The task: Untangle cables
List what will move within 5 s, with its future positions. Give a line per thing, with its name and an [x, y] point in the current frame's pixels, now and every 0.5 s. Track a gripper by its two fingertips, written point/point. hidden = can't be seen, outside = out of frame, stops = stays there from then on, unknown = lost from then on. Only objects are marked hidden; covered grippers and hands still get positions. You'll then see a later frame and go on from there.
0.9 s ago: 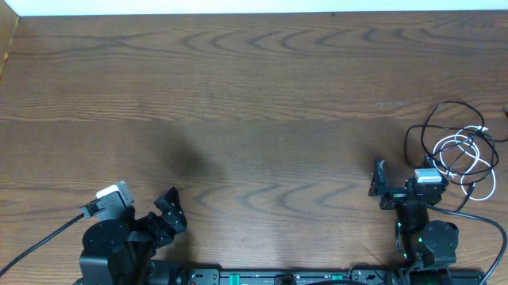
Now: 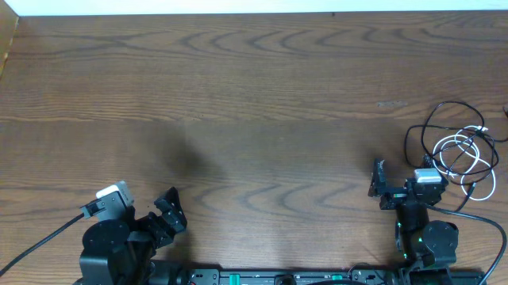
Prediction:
robot's left gripper: [134, 206]/[174, 190] [135, 209]/[175, 194] [144, 187]/[182, 176] [156, 168]/[192, 163] [167, 156]/[205, 160] [183, 154]/[222, 170] [186, 158]/[225, 175] [186, 158]/[225, 175] [180, 149]/[222, 168] [186, 157]/[225, 175] [186, 158]/[225, 175]

